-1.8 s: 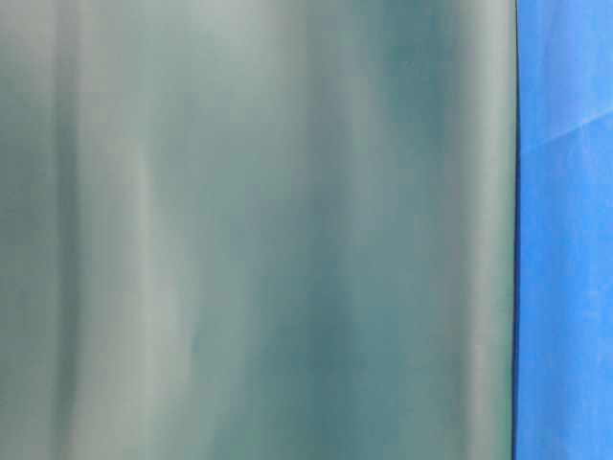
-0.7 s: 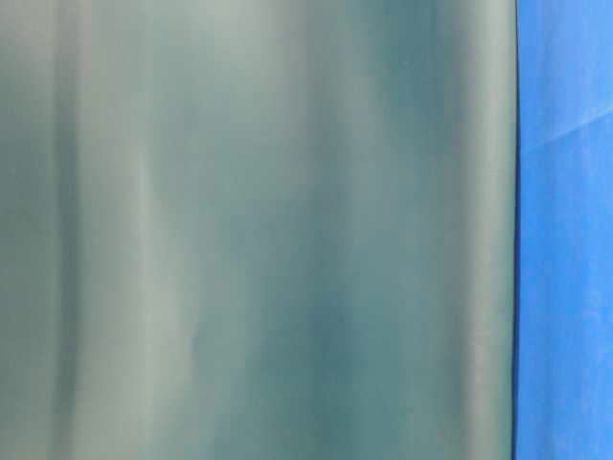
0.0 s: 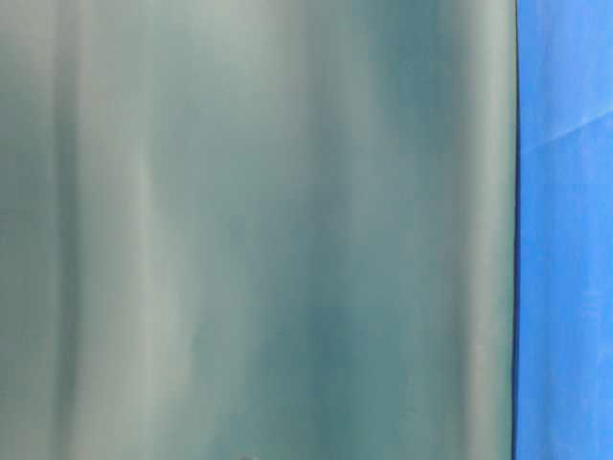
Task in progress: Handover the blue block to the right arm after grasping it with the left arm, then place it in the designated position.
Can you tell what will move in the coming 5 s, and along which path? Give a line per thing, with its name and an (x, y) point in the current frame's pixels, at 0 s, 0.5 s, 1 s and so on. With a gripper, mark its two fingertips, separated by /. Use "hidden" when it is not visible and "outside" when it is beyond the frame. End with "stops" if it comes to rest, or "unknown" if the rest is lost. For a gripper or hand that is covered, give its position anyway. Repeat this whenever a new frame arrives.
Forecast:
robot's left gripper: outside (263, 282)/(247, 283) (271, 161)/(259, 133) (319, 145)/(317, 114) (401, 146)/(421, 118) (400, 142)/(419, 114) (400, 142)/(419, 113) (400, 142)/(419, 114) (400, 141)/(419, 112) (428, 139)/(455, 109) (535, 154)/(590, 128)

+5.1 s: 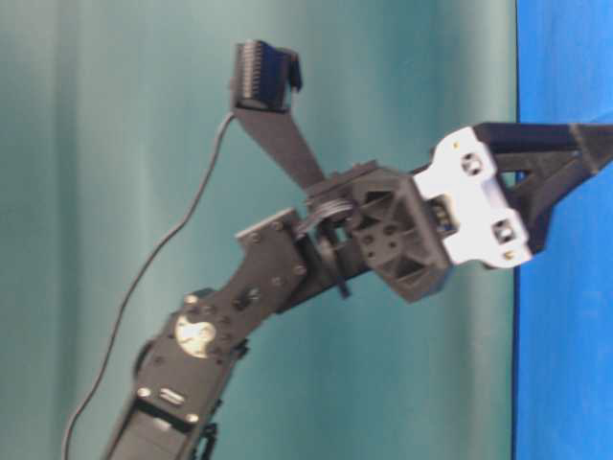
blue block: hidden hidden hidden hidden hidden (483, 172) (349, 186) (316, 197) (314, 198) (314, 198) (292, 195)
robot's left gripper: (548, 150)/(608, 125) outside outside outside outside (502, 165)/(527, 154) (342, 176)/(345, 167) (312, 189)/(310, 182) stops

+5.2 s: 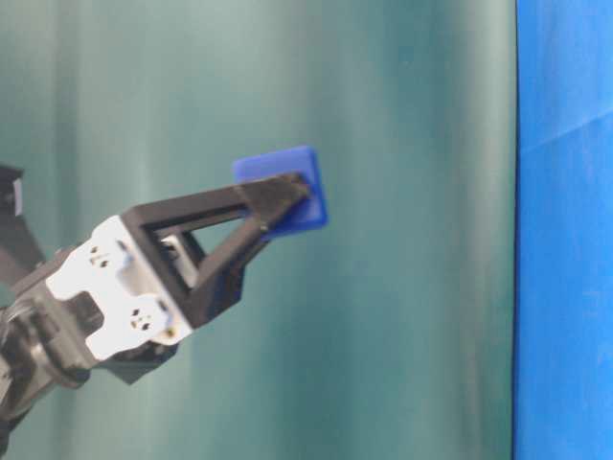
blue block: (281, 193) (218, 224) (180, 243) stops
robot's left gripper: (280, 183)/(274, 176) (197, 207)/(180, 203) (168, 240)/(147, 241) stops
robot's right gripper: outside outside outside outside outside outside outside outside outside outside (202, 92)/(69, 111)

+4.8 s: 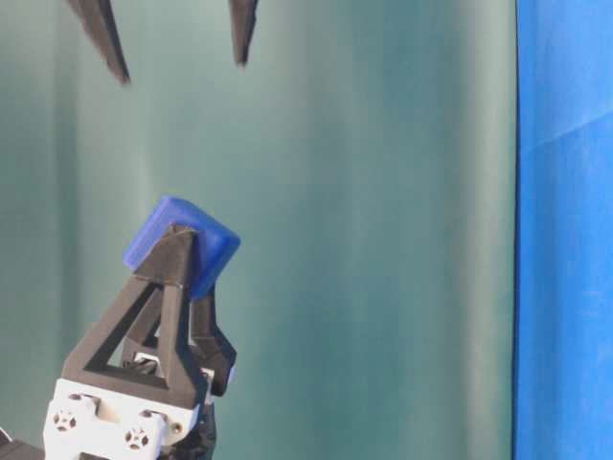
blue block: (182, 247) (182, 247) (182, 247) (181, 248) (181, 248) (181, 245) (185, 223) (181, 176) (163, 86) (156, 76) (153, 66)
robot's left gripper: (171, 241)/(149, 242) (172, 241)/(150, 242) (172, 241)/(150, 242) (172, 241)/(150, 242) (172, 241)/(150, 242) (171, 241)/(149, 242) (174, 240)/(131, 241) (179, 250)/(136, 253) (174, 263)/(129, 270) (179, 263)/(137, 271) (180, 264)/(138, 271)
robot's right gripper: (203, 39)/(67, 55) (193, 159)/(60, 177) (200, 251)/(67, 268) (189, 254)/(84, 269) (182, 256)/(105, 269) (182, 256)/(106, 269) (184, 256)/(109, 269) (181, 181)/(106, 196) (172, 87)/(97, 105) (154, 78)/(101, 101) (111, 61)/(121, 85)

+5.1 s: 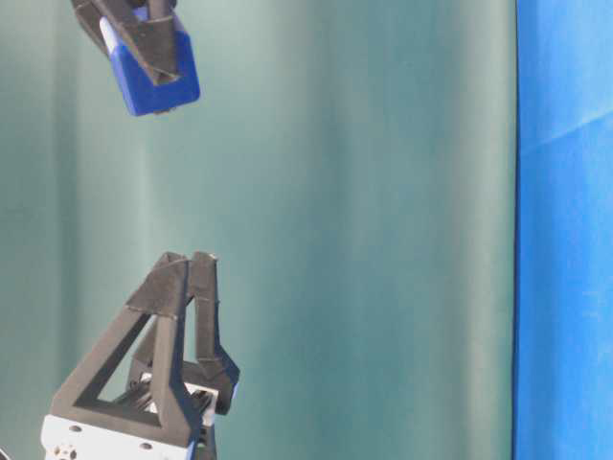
blue block: (153, 63) (165, 60) (167, 59) (168, 58) (193, 50) (233, 34) (284, 9) (290, 11) (322, 31) (446, 103) (566, 149)
robot's right gripper: (100, 59)/(123, 82) (113, 60)/(142, 80) (115, 60)/(144, 79) (115, 60)/(144, 79) (124, 60)/(151, 79) (206, 36)/(224, 52) (248, 16)/(260, 31) (248, 16)/(260, 32) (294, 48)/(300, 62) (418, 147)/(412, 155) (571, 211)/(551, 213)

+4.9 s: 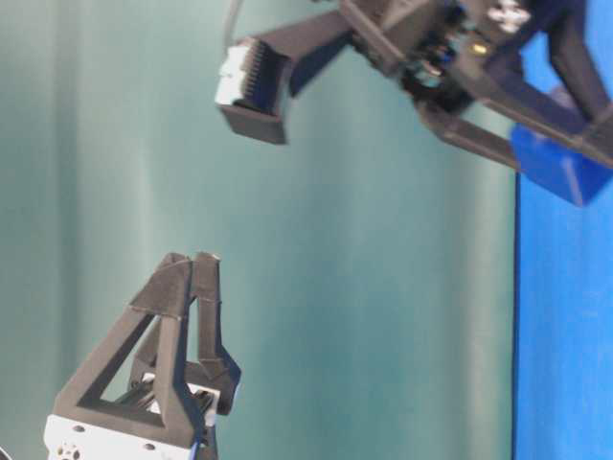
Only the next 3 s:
robot's right gripper: (543, 200)/(525, 202) outside/(611, 234) outside outside outside (559, 231)/(535, 225) (322, 131)/(336, 138)

